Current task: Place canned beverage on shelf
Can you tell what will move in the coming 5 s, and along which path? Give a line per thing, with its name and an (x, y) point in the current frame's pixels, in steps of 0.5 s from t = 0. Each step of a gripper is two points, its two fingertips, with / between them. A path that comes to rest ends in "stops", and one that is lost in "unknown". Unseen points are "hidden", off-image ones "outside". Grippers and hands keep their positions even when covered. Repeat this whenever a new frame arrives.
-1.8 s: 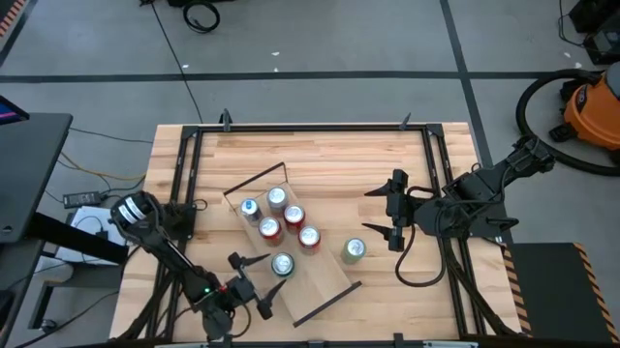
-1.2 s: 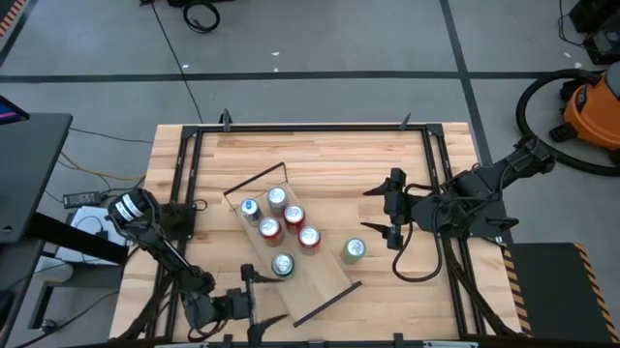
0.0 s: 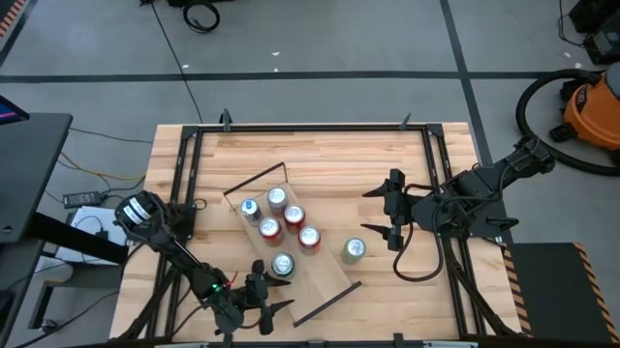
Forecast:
robot's left gripper: (291, 283)/(294, 301) (289, 278)/(293, 291) (288, 273)/(292, 286) (288, 270)/(292, 283) (287, 269)/(292, 281) (285, 269)/(290, 281) (284, 267)/(290, 279) (285, 282)/(288, 296) (274, 281)/(279, 295) (260, 274)/(267, 288) (264, 272)/(271, 286)
robot's right gripper: (361, 225)/(363, 196) (361, 225)/(363, 197) (361, 225)/(363, 197) (361, 225)/(363, 197) (361, 225)/(363, 197) (361, 226)/(363, 197) (361, 226)/(363, 197) (361, 245)/(357, 217) (361, 255)/(355, 229) (365, 255)/(359, 229) (362, 262)/(354, 235)

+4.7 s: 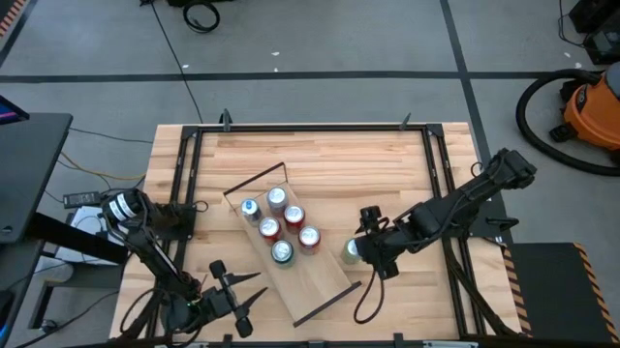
light green beverage can: (353, 251) hidden hidden hidden hidden hidden hidden (335, 270) hidden hidden hidden
robot's left gripper: (260, 273)/(267, 287) (266, 268)/(273, 282) (270, 273)/(276, 287) (272, 273)/(278, 287) (272, 273)/(278, 287) (272, 273)/(278, 287) (273, 272)/(279, 286) stops
robot's right gripper: (364, 260)/(357, 234) (361, 260)/(352, 233) (360, 264)/(350, 238) (358, 260)/(351, 239) (358, 260)/(348, 238) (353, 267)/(341, 245) (350, 275)/(336, 255) (345, 280)/(329, 260) (340, 279)/(321, 263) (340, 280)/(320, 266) (338, 283)/(318, 268)

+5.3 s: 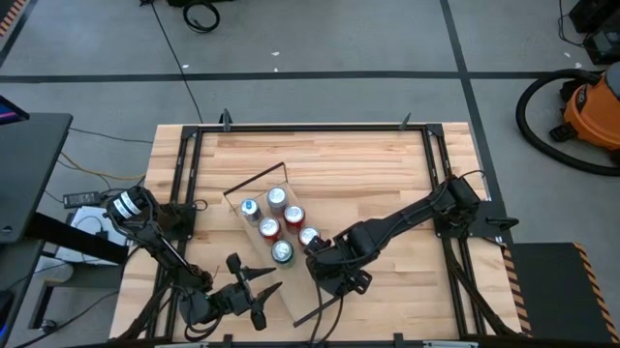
robot's left gripper: (276, 269)/(282, 282) (276, 269)/(282, 282) (276, 269)/(282, 282) (275, 269)/(282, 283) (262, 256)/(268, 272) (265, 202)/(270, 217) (257, 190)/(261, 204) (232, 183)/(234, 196) (224, 173)/(228, 186) (217, 161)/(220, 171) (206, 155)/(207, 158)
robot's right gripper: (338, 281)/(319, 266) (339, 283)/(317, 265) (337, 280)/(315, 260) (339, 270)/(318, 248) (347, 236)/(339, 206) (370, 207)/(372, 177) (390, 186)/(396, 160) (403, 170)/(412, 145) (415, 169)/(422, 145) (431, 140)/(435, 131) (429, 141)/(432, 136)

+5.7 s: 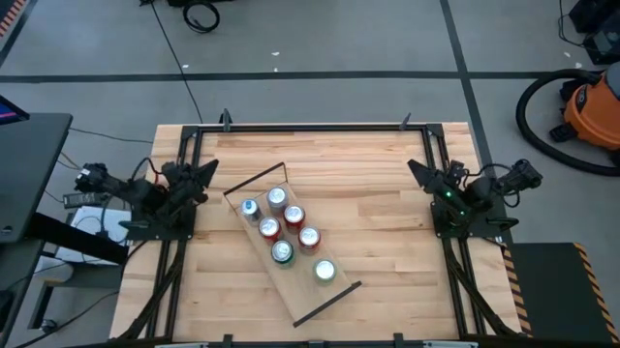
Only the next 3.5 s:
robot's left gripper: (219, 161)/(219, 161) (207, 154)/(207, 154) (220, 165)/(220, 165) (222, 166)/(222, 166) (228, 172)/(228, 173) stops
robot's right gripper: (408, 161)/(411, 160) (407, 159)/(412, 160) (405, 153)/(408, 155) (403, 151)/(408, 151) (395, 160)/(409, 149) stops

